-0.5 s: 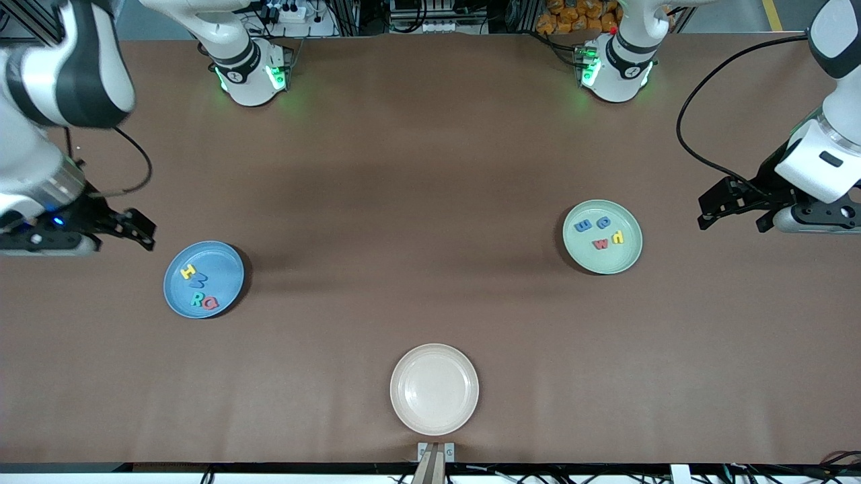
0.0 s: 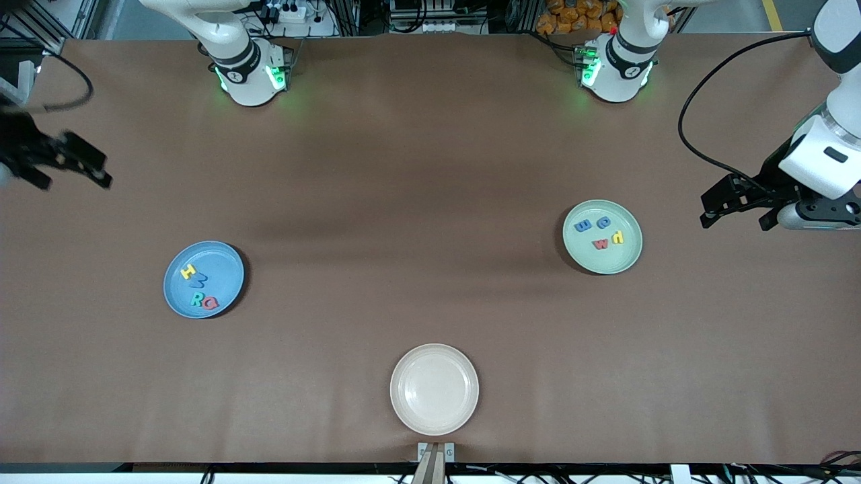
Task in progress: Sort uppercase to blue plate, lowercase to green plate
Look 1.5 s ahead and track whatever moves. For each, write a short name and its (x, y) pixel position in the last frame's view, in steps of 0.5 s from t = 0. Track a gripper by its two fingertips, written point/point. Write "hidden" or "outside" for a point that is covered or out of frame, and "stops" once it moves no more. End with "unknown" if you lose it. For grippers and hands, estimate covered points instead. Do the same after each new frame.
robot's right gripper: (54, 187)/(109, 186) (24, 151)/(85, 149) stops

